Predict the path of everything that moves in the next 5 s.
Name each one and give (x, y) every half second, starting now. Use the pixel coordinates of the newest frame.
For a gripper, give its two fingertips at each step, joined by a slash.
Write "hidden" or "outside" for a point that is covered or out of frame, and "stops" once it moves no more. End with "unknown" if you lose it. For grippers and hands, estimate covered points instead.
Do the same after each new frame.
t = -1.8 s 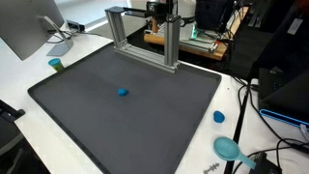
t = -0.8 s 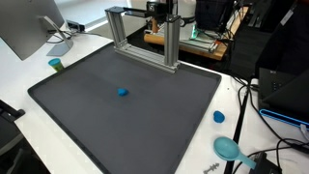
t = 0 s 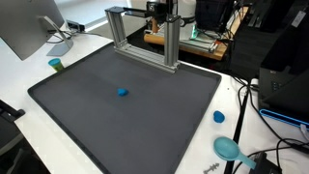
gripper: outside outside outside outside outside/(159, 0) (148, 2)/(164, 4) (149, 4)/(164, 7) (149, 5)/(163, 8) (150, 8)/(165, 10) (150, 11)/(164, 13) (149, 9)/(165, 13)

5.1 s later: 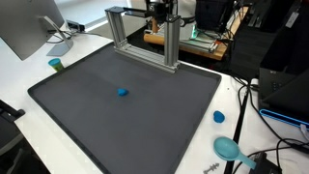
gripper: (148, 9)/(164, 13) (147, 7)/(160, 10) (149, 7)/(158, 9) (149, 7)/(158, 7) (148, 6)/(159, 5) (150, 5)/(160, 4) (150, 4)/(159, 4) (150, 4)/(162, 4) (150, 4)/(158, 6) (150, 6)/(162, 9) (150, 6)/(158, 9)

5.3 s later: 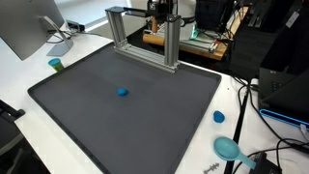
wooden roller with black grip block: (155, 24) (156, 23) (156, 23) (156, 23) (156, 23) (153, 24) (149, 25) (144, 29) (142, 31) (134, 36) (118, 47)
gripper: (150, 6)/(159, 9) (151, 8)/(160, 10) (150, 8)/(158, 10) (148, 6)/(157, 7) (149, 7)/(159, 8) (150, 7)/(159, 8) (143, 7)/(152, 8) (140, 8)/(150, 9) (137, 11)/(148, 12) (128, 16)/(138, 19) (111, 28)/(119, 31)

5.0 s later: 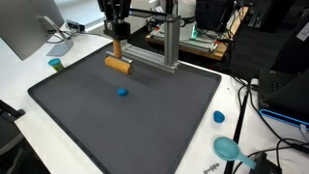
wooden roller with black grip block: (118, 47) (120, 57) (121, 66) (119, 70) (118, 74) (117, 76) stops
gripper: (111, 28)/(119, 31) (112, 36)/(119, 39) (116, 51)/(122, 55) (113, 54)/(118, 58) (112, 59)/(117, 63) (110, 61)/(114, 66) (111, 62)/(115, 67) stops

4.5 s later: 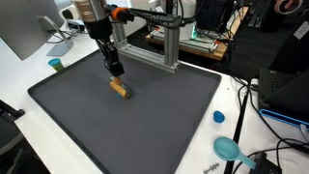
wooden roller with black grip block: (116, 78) (117, 78) (117, 78) (118, 79) (118, 78) (118, 78) (119, 77) (120, 77) (124, 74) (134, 69) (128, 63)
gripper: (111, 64)/(116, 69) (111, 64)/(116, 69) (111, 63)/(116, 68) (113, 64)/(118, 69) (112, 64)/(117, 69) (111, 64)/(116, 69) (112, 64)/(117, 69) (112, 64)/(118, 69) (114, 63)/(120, 68) (125, 60)/(131, 64) (121, 61)/(127, 65)

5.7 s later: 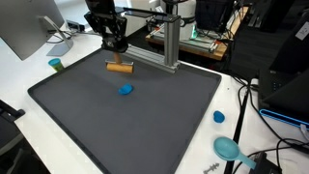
wooden roller with black grip block: (118, 55) (121, 58) (108, 52) (106, 50) (115, 57) (118, 66) (118, 72) (120, 74) (120, 75) stops
gripper: (108, 43)/(118, 45) (111, 45)/(124, 45) (98, 44)/(111, 43) (91, 35)/(104, 33) (105, 44)/(116, 40) (109, 57)/(119, 52) (109, 63)/(119, 59) (111, 66)/(120, 61) (111, 66)/(121, 62) (113, 69)/(122, 65) (109, 67)/(118, 63)

